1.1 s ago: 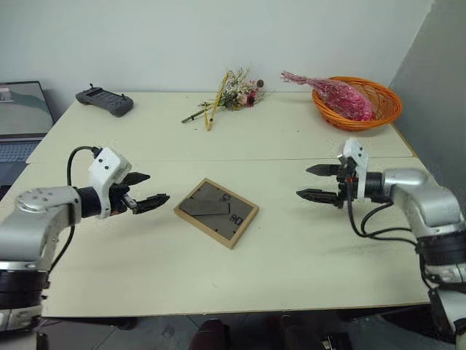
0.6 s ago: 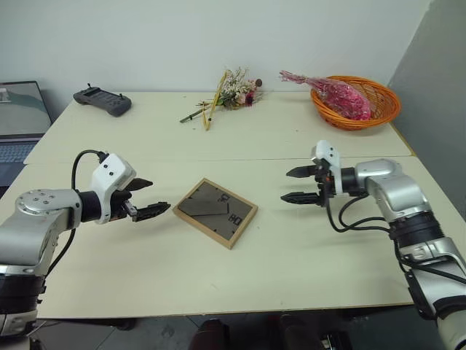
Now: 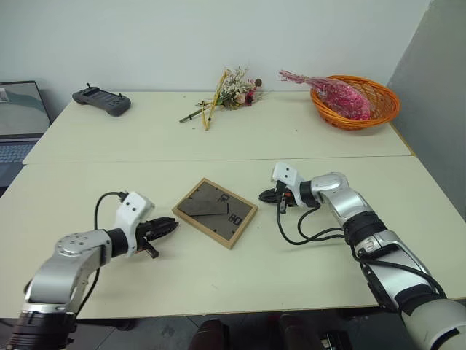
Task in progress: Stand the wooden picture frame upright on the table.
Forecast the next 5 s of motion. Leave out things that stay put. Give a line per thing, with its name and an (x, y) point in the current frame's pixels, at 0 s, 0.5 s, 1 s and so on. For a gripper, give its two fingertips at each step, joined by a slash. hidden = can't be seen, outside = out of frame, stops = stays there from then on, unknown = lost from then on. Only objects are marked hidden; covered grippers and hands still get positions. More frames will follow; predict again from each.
wooden picture frame: (216, 212) (224, 206) (230, 205) (236, 206) (232, 206) (218, 206) (214, 201) (218, 187) (228, 175) (236, 167) (233, 173)
left gripper: (175, 219)/(178, 224) (197, 207)/(198, 210) (202, 212)/(203, 214) (203, 219)/(206, 219) (213, 222)/(217, 217) (227, 224)/(231, 216) (220, 221)/(224, 216) (225, 212)/(227, 207) (235, 204)/(238, 199) (242, 199)/(245, 193) (237, 202)/(240, 197)
right gripper: (259, 195)/(258, 198) (250, 215)/(250, 218) (257, 207)/(257, 211) (267, 195)/(266, 198) (260, 196)/(259, 198) (247, 199)/(246, 202) (262, 202)/(261, 204) (263, 185)/(261, 194) (248, 167)/(244, 186) (247, 151)/(240, 177) (284, 142)/(277, 169)

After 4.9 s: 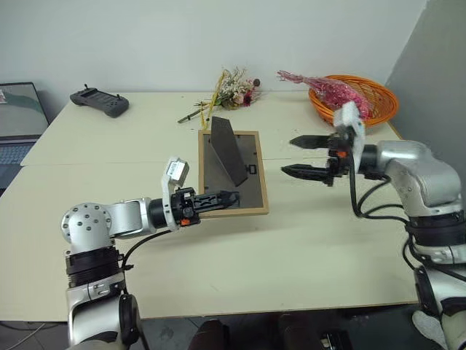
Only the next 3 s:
wooden picture frame: (232, 173) (234, 176) (243, 174) (252, 171) (253, 158) stops
left gripper: (237, 202)/(240, 197) (237, 204)/(240, 199) (231, 196)/(235, 190) (220, 185)/(225, 179) (214, 183)/(220, 176) (209, 185)/(223, 189) (204, 187)/(225, 202)
right gripper: (289, 142)/(281, 168) (266, 141)/(263, 174) (261, 145)/(260, 170) (267, 149)/(267, 169) (269, 149)/(268, 165) (270, 163)/(266, 179) (271, 177)/(263, 194)

